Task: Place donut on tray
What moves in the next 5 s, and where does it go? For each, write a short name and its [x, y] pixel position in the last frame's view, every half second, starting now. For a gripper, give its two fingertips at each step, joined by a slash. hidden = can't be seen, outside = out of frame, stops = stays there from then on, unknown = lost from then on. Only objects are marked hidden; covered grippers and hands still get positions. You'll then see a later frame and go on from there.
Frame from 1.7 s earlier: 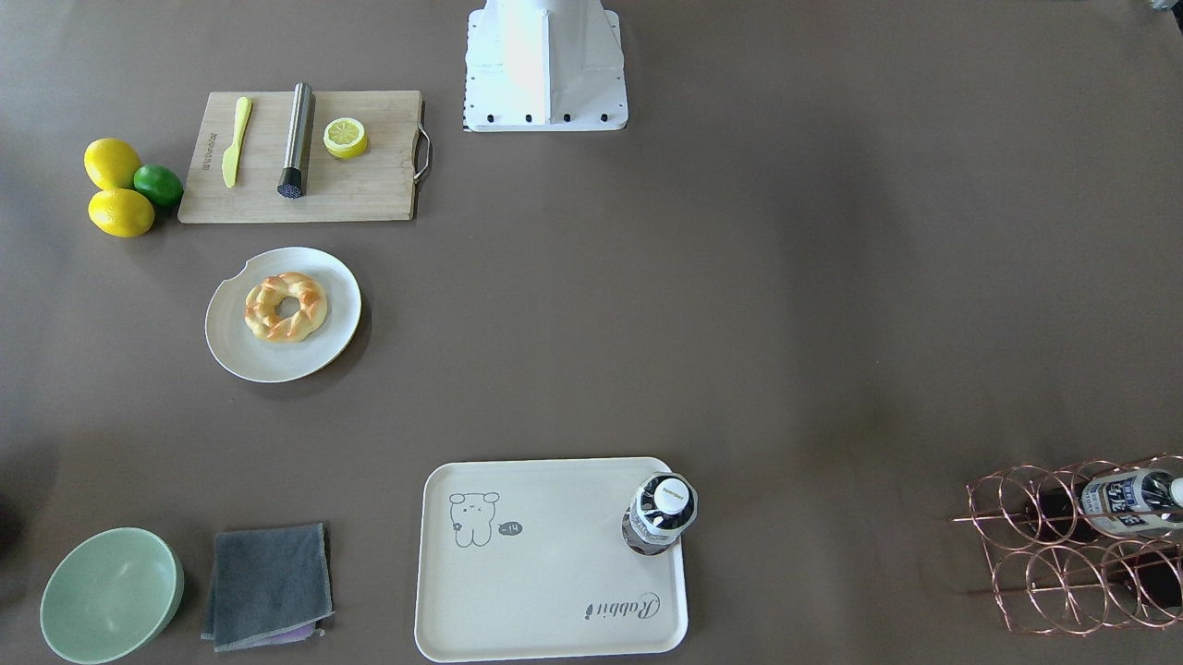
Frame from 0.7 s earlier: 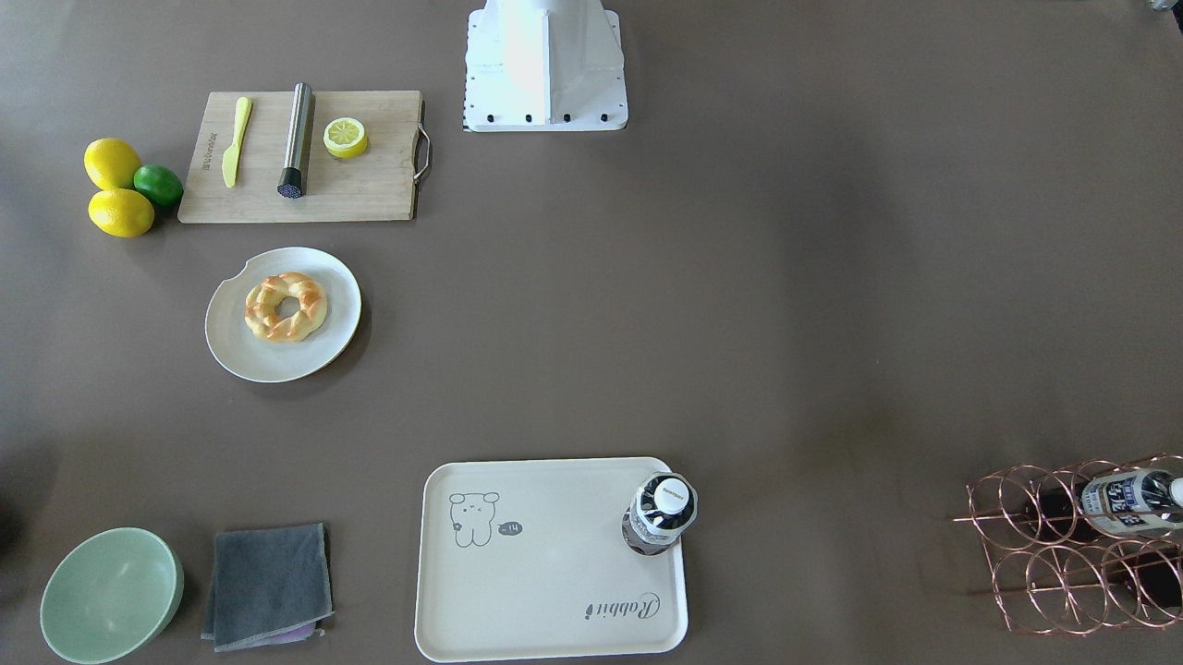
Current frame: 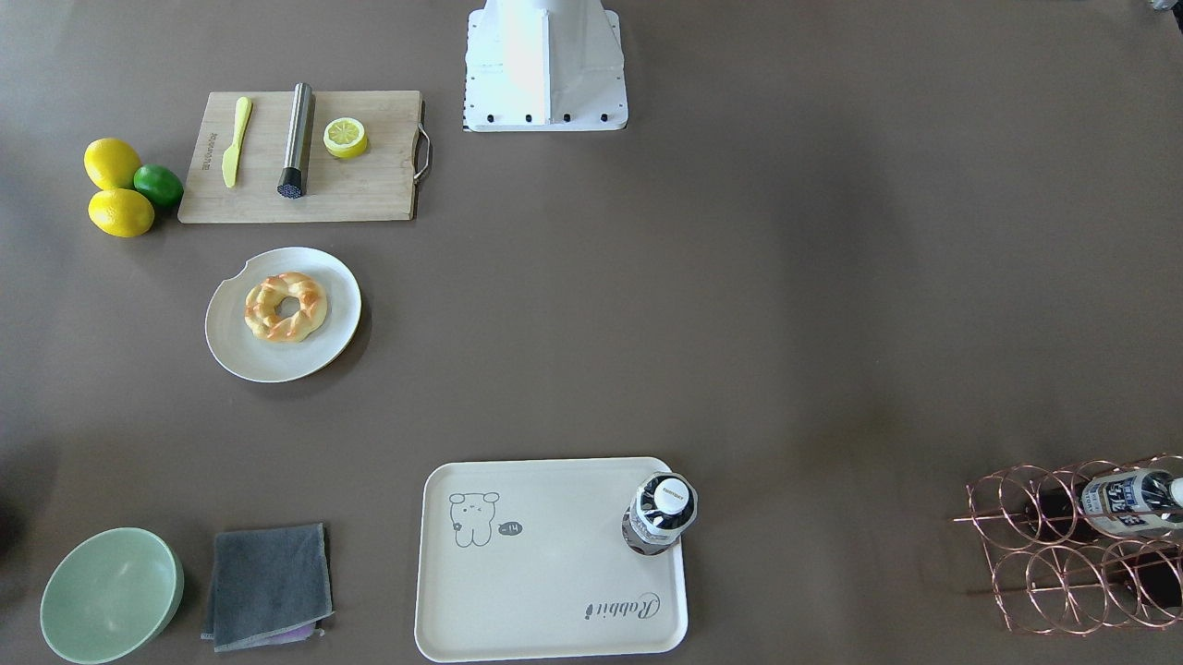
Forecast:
robot gripper: outside outside outside outside outside outside outside outside [81, 344]/[68, 332] [134, 347]/[120, 336] [185, 343]/[172, 333]

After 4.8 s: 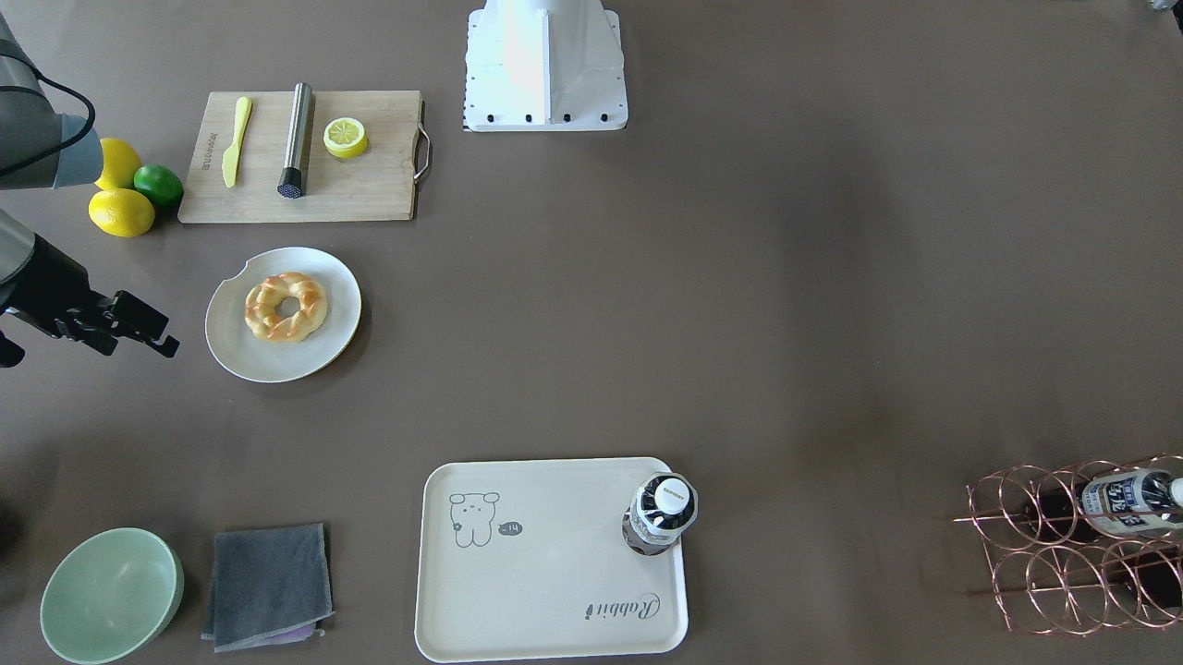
white plate: [283, 316] [283, 316] [283, 316] [279, 321] [269, 323] [246, 315] [250, 334] [304, 388] [379, 456] [455, 525] [488, 561]
golden twisted donut: [287, 307] [287, 307] [287, 307] [283, 311] [275, 311] [254, 302] [261, 320] [316, 373] [392, 442] [469, 510] [501, 547]
robot gripper: [172, 349]/[157, 338] [202, 335]/[191, 326] [233, 321]/[225, 314] [222, 321]/[217, 315] [203, 318]/[199, 315] [175, 308]/[171, 307] [181, 317]/[177, 317] [242, 355]/[238, 354] [326, 405]/[324, 402] [411, 456]/[409, 451] [449, 487]/[446, 481]

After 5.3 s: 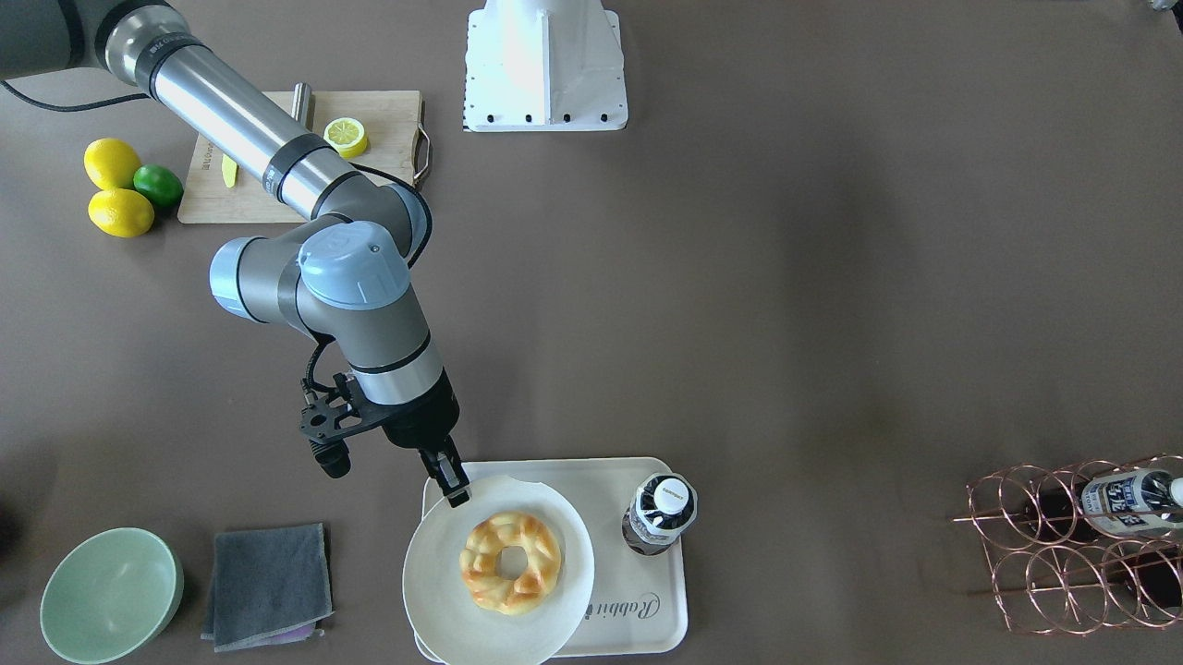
robot gripper: [460, 501]/[457, 495] [462, 498]/[459, 492] [464, 496]/[462, 490] [467, 494]/[464, 488] [478, 508]/[468, 491] [435, 483]/[425, 464] [373, 445]/[365, 428] [312, 407]/[306, 392] outside outside outside

